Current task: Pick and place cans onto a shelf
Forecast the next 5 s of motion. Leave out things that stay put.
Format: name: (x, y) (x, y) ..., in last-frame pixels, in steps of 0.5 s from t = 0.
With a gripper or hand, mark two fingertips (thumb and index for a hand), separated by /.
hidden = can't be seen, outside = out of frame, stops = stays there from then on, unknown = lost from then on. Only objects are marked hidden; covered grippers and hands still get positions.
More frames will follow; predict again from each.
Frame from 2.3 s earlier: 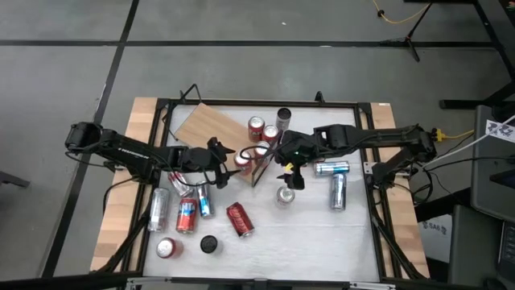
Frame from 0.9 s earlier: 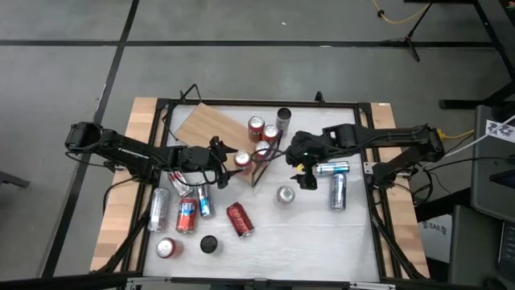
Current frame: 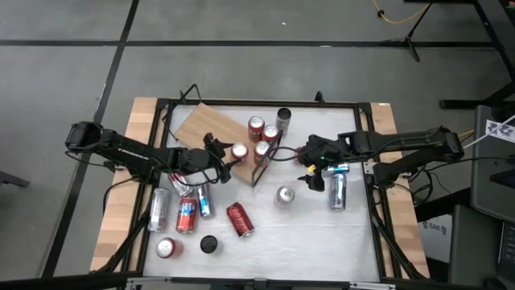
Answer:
red soda can: (239, 155) (238, 143) (244, 140) (248, 141) stops
robot's left gripper: (234, 144)/(241, 157) (232, 133)/(240, 143) (237, 131)/(246, 141) (243, 134)/(251, 144) (243, 135)/(251, 145) (242, 134)/(251, 146) (242, 134)/(252, 148) (240, 131)/(250, 146) (231, 117)/(243, 133) (229, 113)/(241, 128) (229, 113)/(241, 128)
robot's right gripper: (298, 179)/(299, 159) (295, 178)/(296, 158) (295, 178)/(296, 158) (295, 178)/(296, 158) (295, 178)/(296, 158) (295, 178)/(296, 158) (295, 178)/(296, 158) (295, 172)/(296, 152) (293, 136)/(297, 117) (286, 119)/(291, 102) (283, 125)/(287, 109)

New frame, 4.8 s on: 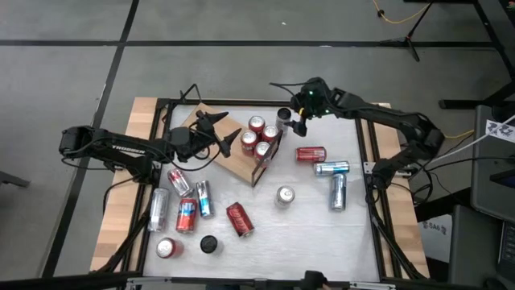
silver can with black top: (282, 121) (282, 121) (282, 121) (282, 120) (280, 109) (276, 95) (273, 82) (259, 114) (245, 146) (241, 159) (244, 160)
human hand: (326, 288)/(323, 284) (323, 288)/(319, 280) (321, 288)/(317, 280) (318, 288)/(313, 280) (315, 288)/(310, 278) (312, 288)/(308, 276) (310, 288)/(305, 275) outside outside outside outside
robot's left gripper: (229, 113)/(241, 128) (229, 113)/(241, 128) (229, 113)/(241, 129) (230, 115)/(241, 131) (230, 115)/(241, 131) (230, 115)/(241, 131) (230, 115)/(241, 131) (221, 115)/(231, 133) (213, 134)/(219, 153) (219, 148)/(223, 168) (225, 154)/(229, 174)
robot's right gripper: (284, 123)/(288, 107) (283, 126)/(287, 110) (282, 124)/(286, 108) (279, 126)/(283, 110) (278, 125)/(281, 112) (277, 111)/(280, 100) (267, 85)/(271, 71) (249, 109)/(251, 93) (235, 151)/(233, 136) (237, 164)/(236, 150) (240, 166)/(239, 151)

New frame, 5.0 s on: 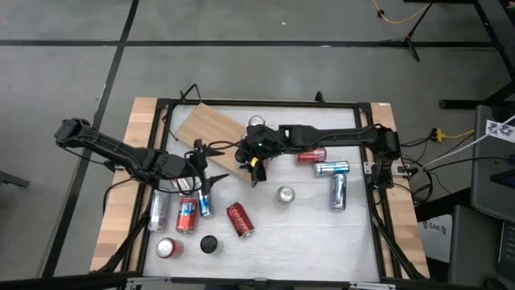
robot's left gripper: (225, 154)/(229, 174) (225, 154)/(230, 174) (228, 156)/(232, 175) (238, 158)/(243, 176) (241, 154)/(247, 171) (243, 155)/(248, 170) (244, 157)/(248, 167) (243, 156)/(246, 166) (241, 154)/(245, 165) (241, 154)/(245, 164) (234, 144)/(238, 155)
robot's right gripper: (240, 166)/(239, 151) (242, 168)/(241, 153) (242, 168)/(241, 153) (242, 168)/(241, 153) (242, 168)/(241, 153) (242, 168)/(241, 153) (243, 169)/(241, 153) (241, 168)/(241, 153) (239, 165)/(239, 149) (238, 163)/(240, 147) (237, 153)/(238, 136)

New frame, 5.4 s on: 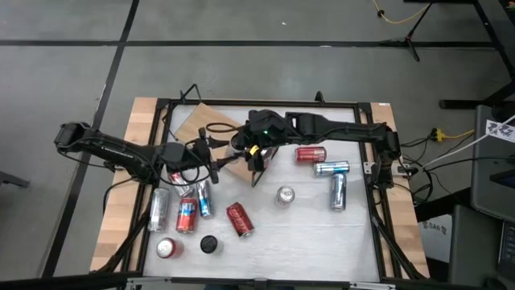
silver can with black top: (235, 151) (234, 151) (233, 150) (233, 136) (232, 119) (234, 116) (237, 118) stops
robot's left gripper: (233, 143)/(237, 155) (233, 148)/(236, 159) (231, 146)/(235, 156) (227, 127)/(233, 136) (227, 112)/(232, 120) (234, 111)/(239, 119) stops
robot's right gripper: (236, 153)/(236, 135) (234, 157)/(235, 140) (237, 155)/(239, 132) (247, 135)/(248, 112) (252, 115)/(255, 94) (252, 114)/(254, 92) (245, 116)/(244, 95) (242, 119)/(240, 99) (242, 120)/(239, 100) stops

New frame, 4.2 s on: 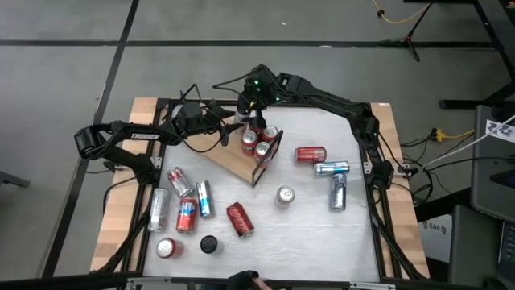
robot's left gripper: (239, 113)/(242, 122) (239, 111)/(243, 120) (238, 110)/(243, 121) (235, 111)/(241, 121) (235, 111)/(241, 121) (234, 110)/(240, 120) (224, 110)/(231, 119) stops

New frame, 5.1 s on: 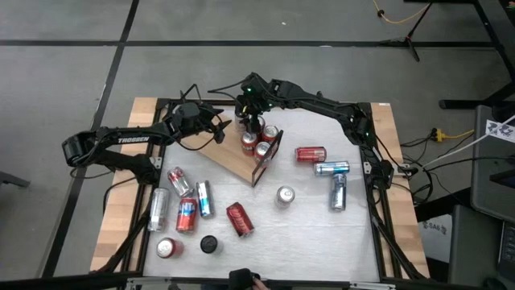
robot's left gripper: (224, 111)/(231, 120) (224, 111)/(231, 120) (224, 111)/(231, 120) (224, 111)/(231, 120) (224, 111)/(231, 120) (223, 111)/(231, 119) (207, 127)/(215, 132) (197, 151)/(206, 152) (193, 169)/(202, 166) stops
robot's right gripper: (240, 122)/(240, 107) (240, 122)/(240, 107) (240, 123)/(240, 105) (240, 124)/(240, 104) (238, 115)/(238, 94) (258, 120)/(256, 99) (270, 128)/(267, 108) (285, 128)/(284, 110) (297, 138)/(297, 119) (303, 148)/(304, 130) (302, 148)/(302, 130)

